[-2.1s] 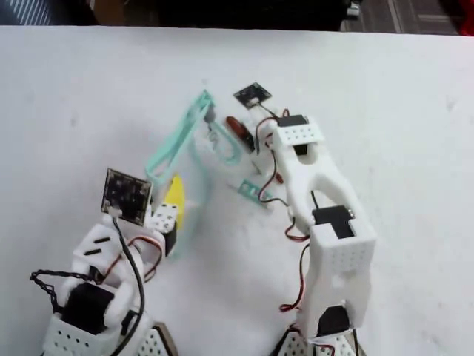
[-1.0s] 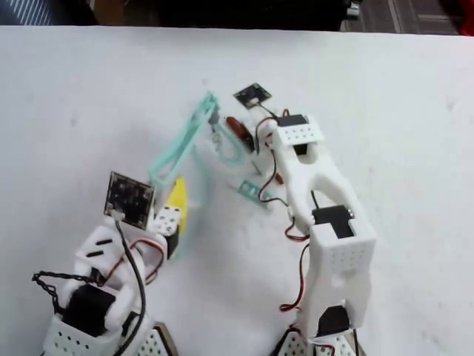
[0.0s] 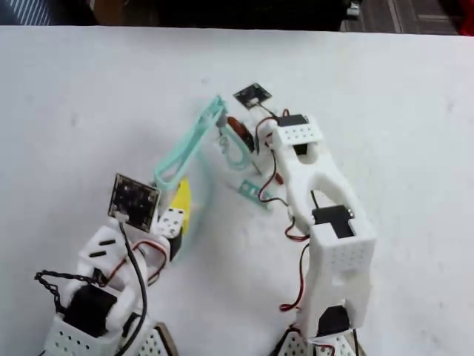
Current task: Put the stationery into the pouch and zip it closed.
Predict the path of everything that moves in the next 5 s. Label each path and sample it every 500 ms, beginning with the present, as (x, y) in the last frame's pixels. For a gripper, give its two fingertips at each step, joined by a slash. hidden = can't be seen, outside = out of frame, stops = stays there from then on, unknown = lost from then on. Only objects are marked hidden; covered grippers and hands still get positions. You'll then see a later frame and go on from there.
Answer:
translucent pouch with teal zipper: (190, 175) (190, 175) (190, 175) (190, 175) (198, 177) (214, 181) (217, 181) (211, 180) (211, 182) (207, 178) (207, 177)
black marker with red cap: (255, 151) (263, 123) (271, 96) (269, 75) (244, 68) (207, 70) (186, 78) (175, 90) (172, 107) (172, 95) (183, 101)
left gripper: (179, 177)/(186, 177) (179, 177)/(186, 177) (179, 177)/(186, 177) (180, 177)/(186, 177) (187, 180)/(194, 182) (204, 188)/(210, 192) (207, 190)/(214, 195) (200, 188)/(208, 191) stops
right gripper: (267, 171)/(276, 165) (272, 151)/(282, 146) (278, 131)/(289, 126) (271, 115)/(283, 111) (241, 112)/(256, 108) (208, 121)/(221, 116) (190, 128)/(203, 123) (184, 134)/(196, 129) (185, 146)/(196, 139) (181, 135)/(193, 129) (188, 134)/(200, 128)

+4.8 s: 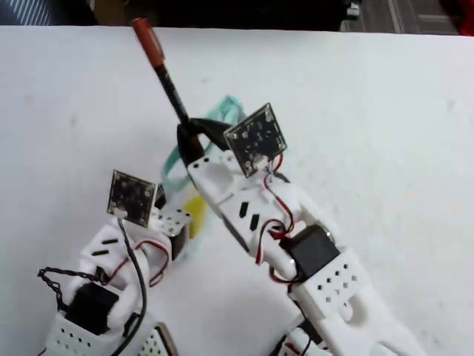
translucent pouch with teal zipper: (203, 175) (214, 179) (213, 178) (201, 176) (167, 163) (113, 159) (112, 159) (118, 159) stops
black marker with red cap: (169, 85) (205, 124) hidden hidden hidden hidden hidden hidden hidden hidden hidden
left gripper: (197, 186)/(204, 189) (201, 186)/(208, 189) (199, 186)/(206, 189) (190, 181)/(197, 182) (156, 170)/(164, 170) (97, 163)/(105, 161) (97, 163)/(105, 161) (104, 162)/(113, 161) stops
right gripper: (179, 124)/(190, 119) (202, 150)/(215, 142) (204, 158)/(233, 131) (263, 126)/(302, 105) (284, 133)/(320, 121) (248, 179)/(278, 159) (239, 184)/(267, 163) (238, 185)/(266, 165) (234, 190)/(259, 166) (232, 189)/(257, 167) (233, 189)/(256, 169)

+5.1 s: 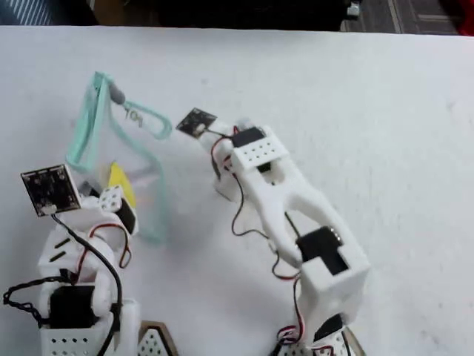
translucent pouch with teal zipper: (121, 159) (121, 160) (163, 164) (198, 172) (222, 185) (233, 189) (231, 188) (230, 189) (222, 184) (215, 183) (224, 187)
green and white glue stick: hidden (251, 191) hidden (287, 122) (266, 136) (232, 153) (213, 152) (213, 156) hidden (201, 165) hidden
left gripper: (106, 162)/(114, 161) (107, 162)/(115, 161) (150, 167)/(158, 167) (187, 175)/(194, 176) (210, 185)/(217, 188) (221, 196)/(228, 200) (222, 201)/(228, 205) (220, 201)/(227, 205) (213, 196)/(220, 199) (206, 190)/(214, 194) (209, 196)/(218, 205)
right gripper: (234, 189)/(256, 171) (239, 189)/(252, 178) (250, 149)/(265, 141) (266, 117)/(286, 108) (241, 122)/(267, 105) (205, 143)/(228, 121) (186, 144)/(206, 124) (190, 150)/(214, 127) (220, 146)/(261, 112) (254, 113)/(301, 91) (233, 150)/(269, 125)

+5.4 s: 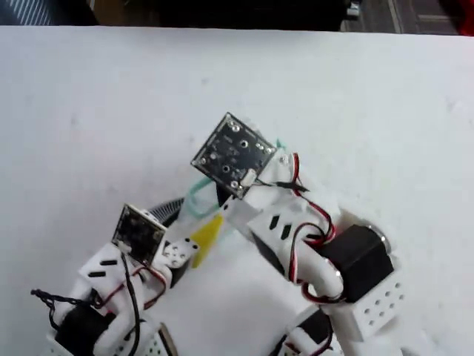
translucent pouch with teal zipper: (231, 191) (213, 185) (204, 187) (188, 188) (158, 180) (153, 178) (171, 182) (192, 188) (209, 193) (226, 201) (231, 216)
green and white glue stick: hidden hidden hidden hidden (167, 169) (167, 169) (185, 175) (199, 180) hidden hidden hidden
small white eraser: (253, 136) hidden hidden (253, 136) (253, 136) hidden hidden hidden hidden (281, 146) (254, 159)
left gripper: (211, 201)/(222, 214) (196, 196)/(204, 202) (190, 194)/(198, 199) (175, 190)/(182, 192) (144, 177)/(152, 177) (139, 175)/(147, 174) (160, 180)/(168, 181) (182, 186)/(190, 189) (199, 192)/(206, 196) (217, 201)/(224, 206) (229, 213)/(236, 219)
right gripper: (217, 180)/(243, 152) (247, 129)/(273, 113) (264, 106)/(294, 95) (277, 98)/(307, 91) (253, 131)/(279, 123) (246, 137)/(262, 129) (268, 106)/(282, 101) (280, 91)/(296, 85) (269, 109)/(290, 98) (256, 132)/(282, 115) (231, 148)/(255, 132)

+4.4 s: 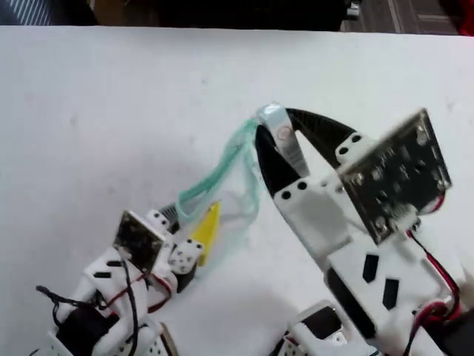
translucent pouch with teal zipper: (222, 197) (234, 214) (218, 222) (217, 222) (213, 218) (210, 209) (187, 182) (190, 181) (196, 171) (241, 104) (244, 168)
small white eraser: (284, 139) (263, 162) (216, 147) (205, 165) (196, 165) hidden hidden hidden hidden hidden hidden
left gripper: (212, 197)/(219, 201) (230, 213)/(238, 219) (223, 212)/(230, 218) (221, 212)/(229, 218) (218, 212)/(226, 219) (213, 206)/(220, 212) (183, 177)/(191, 179) (190, 175)/(199, 181) (190, 174)/(199, 182) (173, 194)/(217, 216) (159, 181)/(197, 193)
right gripper: (259, 125)/(285, 108) (240, 150)/(265, 133) (198, 138)/(217, 125) (184, 157)/(202, 142) (186, 161)/(206, 141) (220, 169)/(254, 135) (218, 128)/(254, 112) (177, 151)/(211, 136) (197, 159)/(210, 149) (214, 82)/(224, 75) (232, 160)/(238, 152)

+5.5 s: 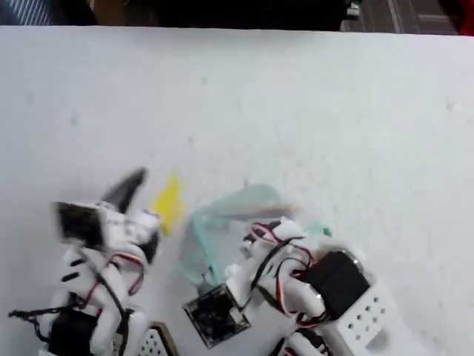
translucent pouch with teal zipper: (248, 233) (270, 199) (259, 193) (260, 200) (255, 206) (243, 222) (238, 230) (235, 207) (225, 173) (213, 160) (210, 162)
left gripper: (145, 169)/(176, 171) (213, 227)/(237, 260) (174, 195)/(205, 214) (150, 203)/(181, 225) (136, 212)/(172, 235) (150, 215)/(186, 254) (181, 212)/(206, 254) (201, 206)/(216, 227) (202, 189)/(212, 192) (192, 170)/(201, 171) (190, 170)/(199, 171)
right gripper: (250, 239)/(251, 230) (261, 198)/(260, 188) (246, 201)/(245, 192) (246, 203)/(245, 194) (241, 209)/(240, 199) (234, 229)/(232, 219) (227, 242)/(224, 232) (232, 227)/(243, 191) (244, 197)/(278, 139) (226, 180)/(268, 130) (190, 185)/(224, 138)

